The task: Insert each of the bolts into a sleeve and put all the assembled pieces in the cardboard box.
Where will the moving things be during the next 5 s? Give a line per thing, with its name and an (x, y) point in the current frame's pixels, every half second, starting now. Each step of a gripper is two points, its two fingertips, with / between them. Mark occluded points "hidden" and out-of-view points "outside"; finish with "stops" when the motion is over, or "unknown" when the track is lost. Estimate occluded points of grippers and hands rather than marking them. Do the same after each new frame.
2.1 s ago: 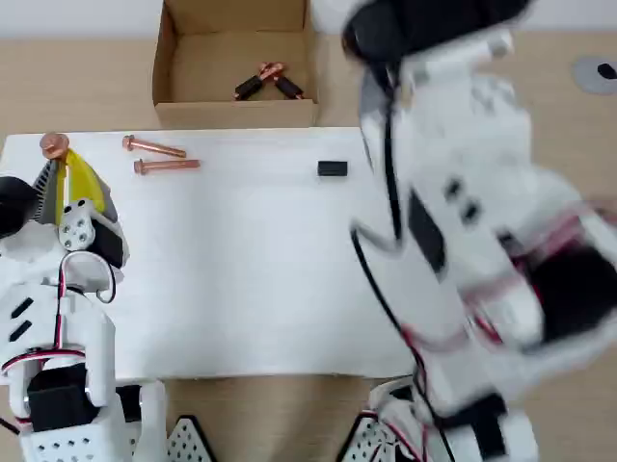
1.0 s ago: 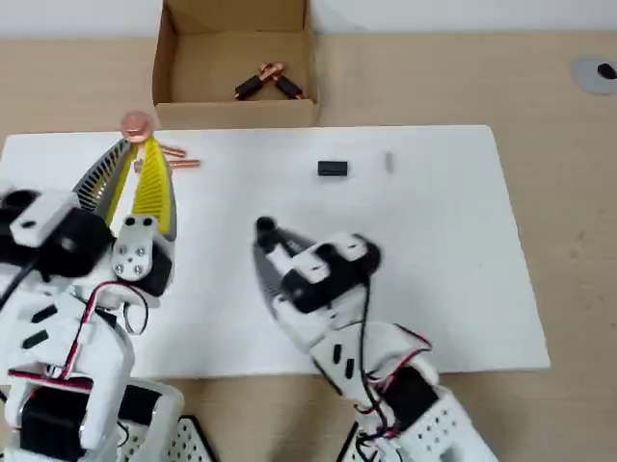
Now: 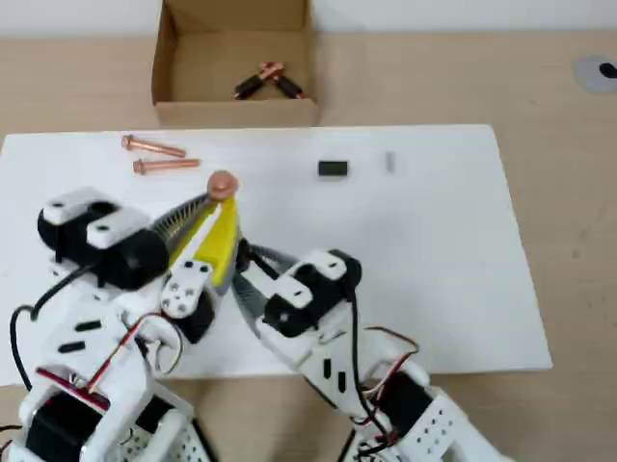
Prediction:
copper bolt: (226, 203) (220, 223) (225, 217) (228, 217) (232, 224) (237, 241) (247, 244) (283, 192) (303, 116) (255, 23) hidden
black sleeve: (241, 254) (240, 253) (241, 254) (242, 255) (241, 257) (240, 261) (246, 253) (282, 202) (303, 129) hidden hidden
left gripper: (211, 196)/(231, 197) (202, 216)/(222, 218) (208, 207)/(228, 209) (212, 208)/(233, 209) (215, 219)/(233, 220) (217, 244)/(228, 246) (205, 258)/(212, 261) (141, 232)/(151, 230) (94, 208)/(105, 203) (109, 218)/(121, 215) (113, 226)/(126, 223)
right gripper: (232, 266)/(251, 246) (229, 265)/(250, 245) (231, 266)/(251, 245) (232, 266)/(251, 246) (232, 267)/(251, 247) (230, 267)/(251, 248) (235, 256)/(259, 238) (268, 201)/(296, 188) (283, 128)/(316, 119) (242, 41)/(266, 33) (252, 38)/(273, 32)

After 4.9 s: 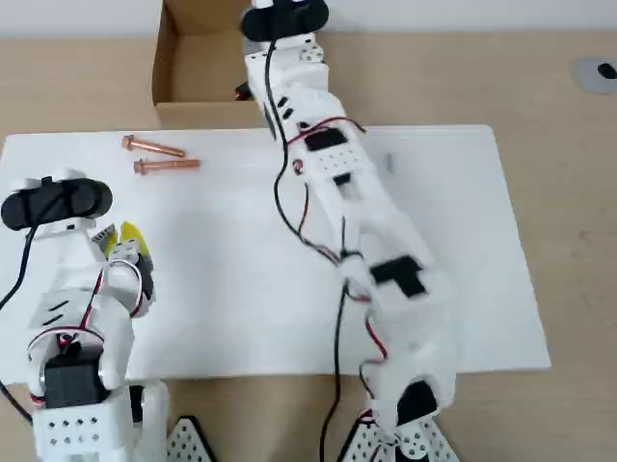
left gripper: (113, 225)/(125, 222) (116, 231)/(128, 228) (117, 232)/(128, 229) (117, 232)/(128, 229) (114, 211)/(125, 204) (110, 186)/(121, 172) (121, 177)/(122, 167) stops
right gripper: (251, 34)/(272, 28) (255, 55)/(276, 50) (263, 64)/(286, 59) (266, 64)/(298, 58) (294, 85)/(324, 80) (328, 112)/(353, 108) (322, 154)/(342, 132) (333, 169)/(333, 141) (332, 173)/(332, 146) (332, 178)/(332, 151) (332, 180)/(332, 155)

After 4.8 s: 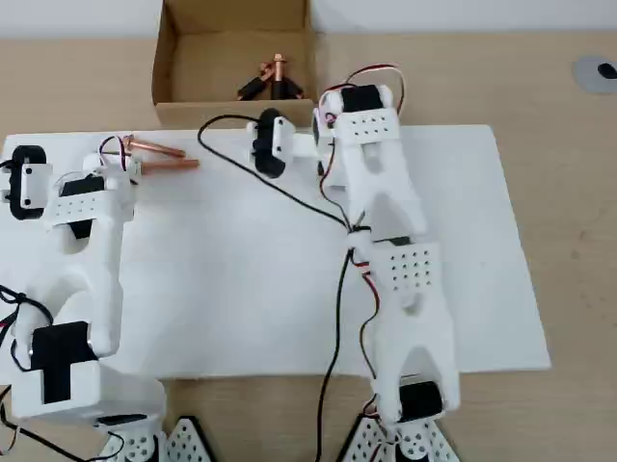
copper bolt: (166, 166) (166, 166) (166, 166) (166, 166) (166, 166) (166, 166) (166, 167) (167, 168) (168, 175) stops
left gripper: (121, 178)/(122, 167) (121, 178)/(122, 167) (121, 178)/(122, 167) (124, 178)/(125, 167) (130, 177)/(133, 165) (137, 175)/(140, 164) (141, 175)/(143, 160) (145, 175)/(146, 156) (138, 189)/(138, 160) (142, 191)/(142, 163) (145, 192)/(145, 166)
right gripper: (332, 180)/(332, 154) (332, 179)/(332, 156) (333, 178)/(333, 158) (336, 166)/(338, 150) (343, 140)/(349, 125) (350, 113)/(360, 100) (346, 122)/(357, 109) (339, 140)/(351, 127) stops

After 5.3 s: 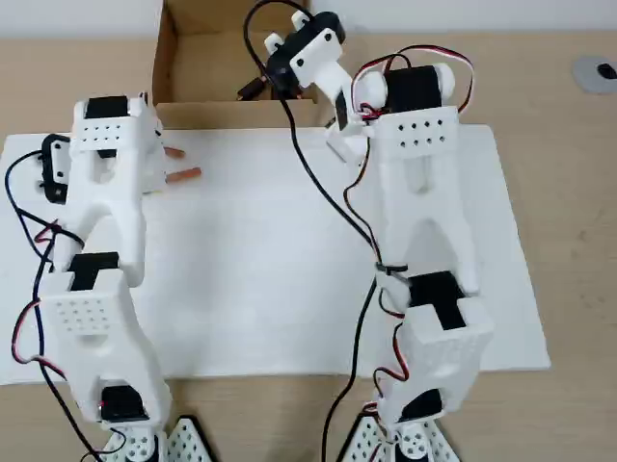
copper bolt: (170, 178) (170, 178) (170, 178) (170, 178) (169, 177) (169, 176) (183, 182) (193, 139) (179, 117) (161, 229) (160, 296)
left gripper: (148, 193)/(148, 167) (148, 195)/(148, 168) (147, 200)/(145, 172) (151, 199)/(151, 172) (152, 191)/(152, 172) (152, 185)/(151, 171) (165, 183)/(171, 172) (180, 133)/(189, 125) (160, 100)/(180, 92) (138, 214)/(163, 208) (134, 282)/(164, 278)
right gripper: (338, 140)/(350, 127) (338, 140)/(350, 127) (338, 140)/(350, 127) (337, 140)/(348, 128) (336, 141)/(348, 128) (336, 141)/(348, 128) (346, 113)/(359, 101) (357, 169)/(374, 157) (352, 229)/(371, 219) (344, 214)/(365, 205) (269, 220)/(289, 207)

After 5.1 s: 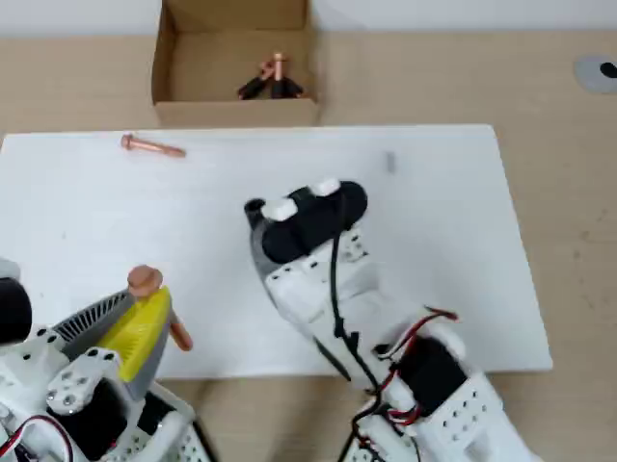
copper bolt: (160, 305) (150, 253) (156, 205) (203, 194) (237, 206) (235, 212) (218, 212) (221, 213) (230, 217) stops
black sleeve: (256, 212) (255, 223) (242, 239) (246, 237) (249, 241) stops
left gripper: (134, 292)/(165, 288) (124, 245)/(155, 241) (127, 207)/(159, 195) (178, 192)/(209, 186) (214, 201)/(244, 202) (215, 204)/(243, 209) (194, 202)/(222, 203) (195, 204)/(224, 203) (208, 208)/(236, 208) stops
right gripper: (251, 223)/(271, 209) (247, 234)/(266, 215) (236, 249)/(254, 229) (238, 249)/(258, 230) (240, 253)/(258, 233) stops

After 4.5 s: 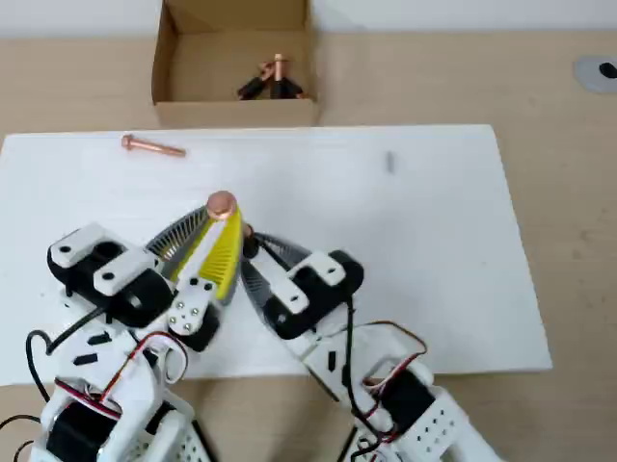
copper bolt: (231, 217) (231, 217) (231, 218) (234, 220) (242, 230) (239, 242) (247, 250) (267, 233) (287, 216) (304, 202) hidden
black sleeve: (248, 242) (248, 241) (248, 241) (248, 241) (249, 244) (244, 251) hidden hidden hidden (304, 204) hidden
left gripper: (209, 207)/(237, 208) (211, 208)/(238, 209) (212, 208)/(238, 211) (216, 211)/(240, 213) (228, 221)/(249, 224) (225, 236)/(246, 242) (218, 248)/(237, 255) (165, 237)/(183, 238) (113, 226)/(130, 222) (74, 218)/(90, 210) (90, 221)/(105, 213)
right gripper: (240, 254)/(258, 233) (240, 254)/(259, 233) (241, 254)/(259, 233) (241, 254)/(260, 233) (241, 256)/(259, 235) (237, 263)/(254, 242) (242, 262)/(260, 241) (259, 242)/(280, 223) (276, 223)/(300, 204) (287, 192)/(313, 175) (271, 117)/(294, 104)

